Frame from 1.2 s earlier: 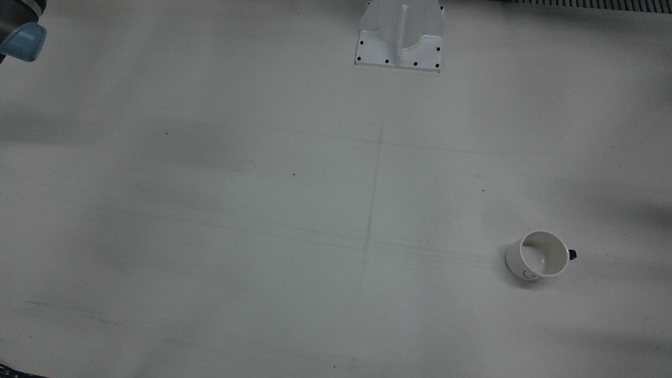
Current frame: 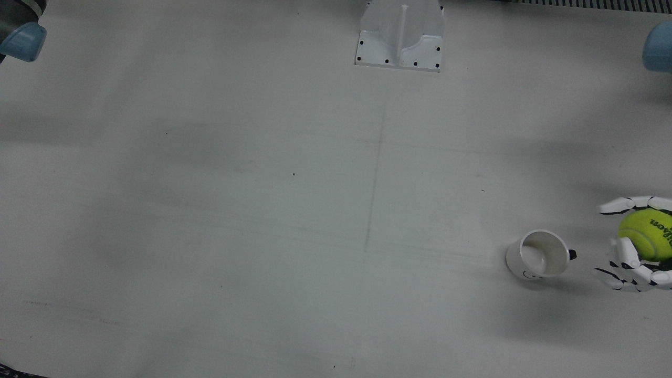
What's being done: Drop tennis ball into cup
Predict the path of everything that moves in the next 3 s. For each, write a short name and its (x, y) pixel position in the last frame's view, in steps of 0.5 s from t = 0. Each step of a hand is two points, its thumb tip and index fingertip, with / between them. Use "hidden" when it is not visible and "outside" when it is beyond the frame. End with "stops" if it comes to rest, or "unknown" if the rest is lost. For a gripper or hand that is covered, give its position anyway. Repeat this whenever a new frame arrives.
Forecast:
yellow tennis ball: (648, 235) (633, 236) (619, 237) (580, 245) (538, 254) stops
five-fingered robot hand: (600, 209)/(615, 240) (589, 212)/(604, 240) (578, 215)/(593, 239) (582, 214)/(594, 265) (588, 213)/(596, 294) outside outside

